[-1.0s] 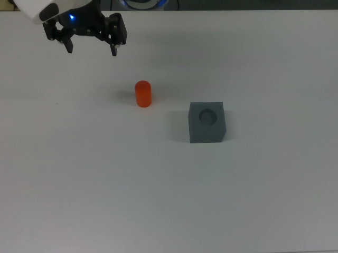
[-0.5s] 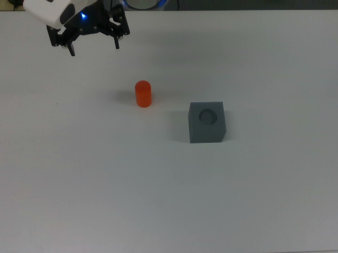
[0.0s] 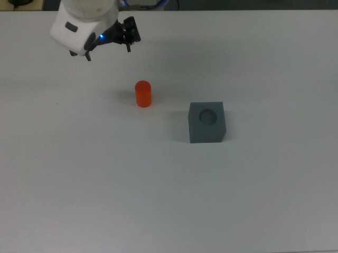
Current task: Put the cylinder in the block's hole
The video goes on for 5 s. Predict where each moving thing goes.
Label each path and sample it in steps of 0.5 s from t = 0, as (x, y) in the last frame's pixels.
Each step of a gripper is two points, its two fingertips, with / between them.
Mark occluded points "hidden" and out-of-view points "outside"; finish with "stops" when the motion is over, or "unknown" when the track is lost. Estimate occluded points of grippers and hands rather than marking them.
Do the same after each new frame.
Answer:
orange cylinder: (143, 94) (143, 94) (143, 94) (143, 94) (143, 94) (143, 96) (163, 98) (196, 95) (209, 103) (213, 108) (214, 109)
gripper: (90, 57)/(127, 49) (107, 68)/(142, 67) (119, 74)/(152, 74) (122, 77)/(154, 77) (131, 89)/(156, 88) (135, 90)/(152, 90) (150, 94)/(167, 94) (188, 88)/(206, 88) (200, 96)/(219, 96) (204, 101)/(223, 101) (206, 102)/(225, 102)

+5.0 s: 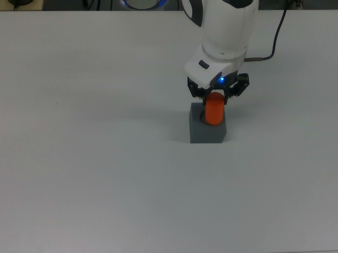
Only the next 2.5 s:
orange cylinder: (214, 109) (209, 112) (207, 114) stops
gripper: (206, 102)/(225, 102) (199, 106)/(217, 106) (196, 108)/(217, 108) (194, 106)/(229, 105) (185, 84)/(223, 84) (136, 60)/(174, 61)

